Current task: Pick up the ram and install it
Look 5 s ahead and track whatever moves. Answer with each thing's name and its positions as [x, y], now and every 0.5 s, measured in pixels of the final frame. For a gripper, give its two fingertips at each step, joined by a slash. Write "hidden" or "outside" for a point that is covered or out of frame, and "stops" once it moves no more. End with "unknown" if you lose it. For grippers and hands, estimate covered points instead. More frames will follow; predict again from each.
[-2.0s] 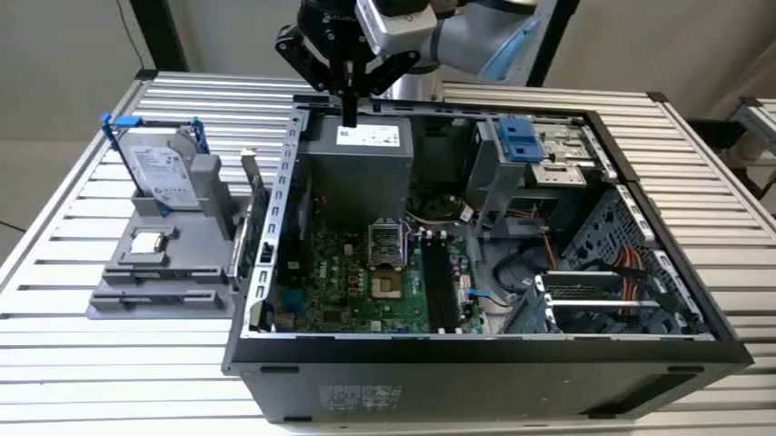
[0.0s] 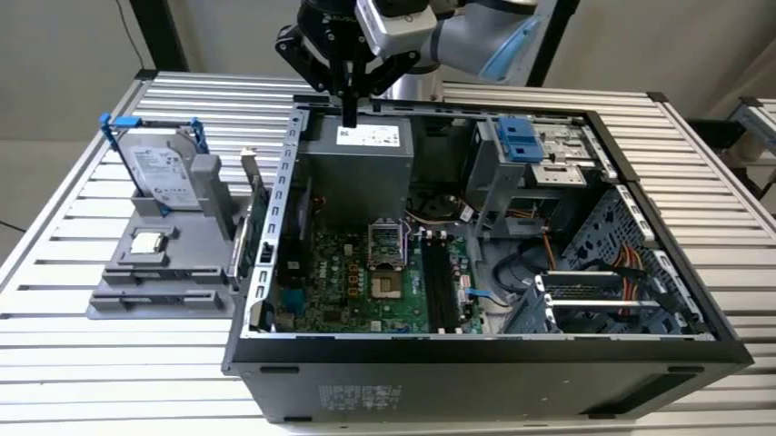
gripper: [352, 122]/[352, 122] [349, 123]/[349, 123] [345, 124]/[345, 124] [337, 125]/[337, 125] [331, 126]/[331, 126] [328, 127]/[328, 127] [323, 129]/[323, 129] [317, 130]/[317, 130] [312, 132]/[312, 132] [307, 133]/[307, 133] [301, 134]/[301, 134]

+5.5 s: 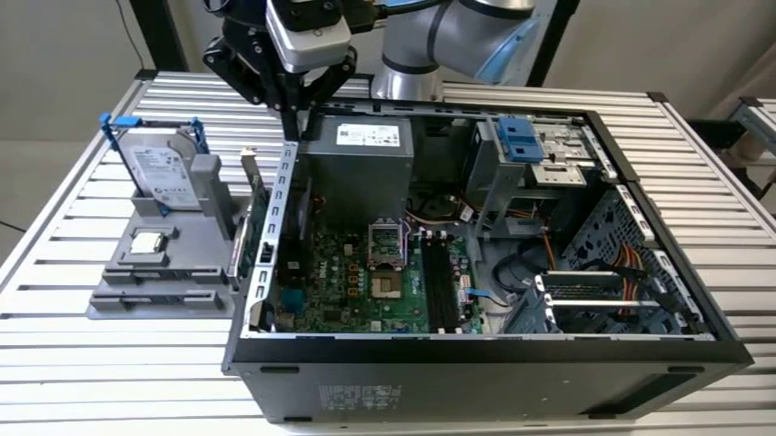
gripper: [295, 135]/[295, 135] [288, 136]/[288, 136] [279, 137]/[279, 137] [270, 138]/[270, 138] [261, 138]/[261, 138] [254, 138]/[254, 138] [248, 139]/[248, 139] [241, 140]/[241, 140] [235, 140]/[235, 140] [228, 141]/[228, 141] [221, 142]/[221, 142]

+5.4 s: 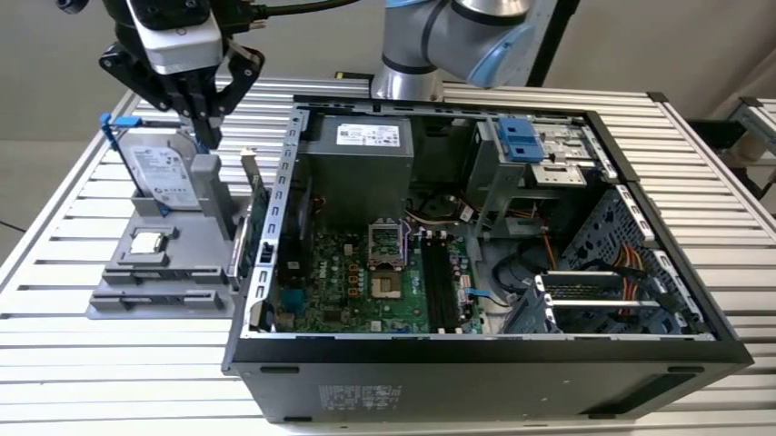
gripper: [215, 142]/[215, 142] [206, 143]/[206, 143] [198, 143]/[198, 143] [188, 144]/[188, 144] [177, 145]/[177, 145] [165, 145]/[165, 145] [153, 145]/[153, 145] [141, 145]/[141, 145] [131, 145]/[131, 145] [121, 145]/[121, 145] [117, 145]/[117, 145]

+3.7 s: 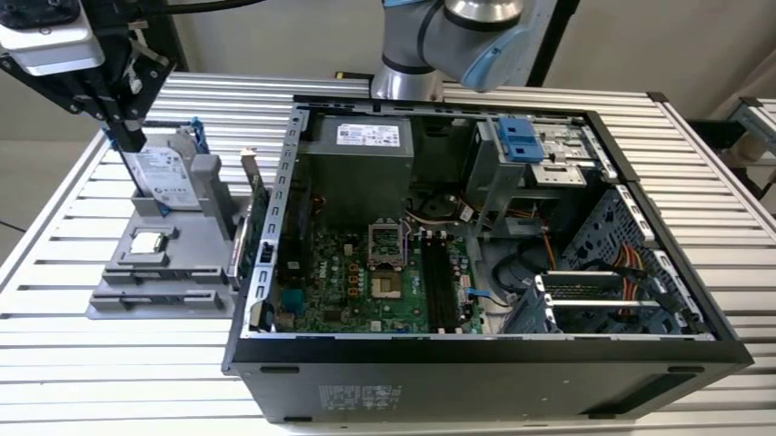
gripper: [137, 145]/[137, 145] [127, 145]/[127, 145] [119, 145]/[119, 145] [117, 145]/[117, 145] [117, 147]/[117, 147] [116, 151]/[116, 151] [113, 156]/[113, 156] [108, 165]/[108, 165] [105, 170]/[105, 170] stops

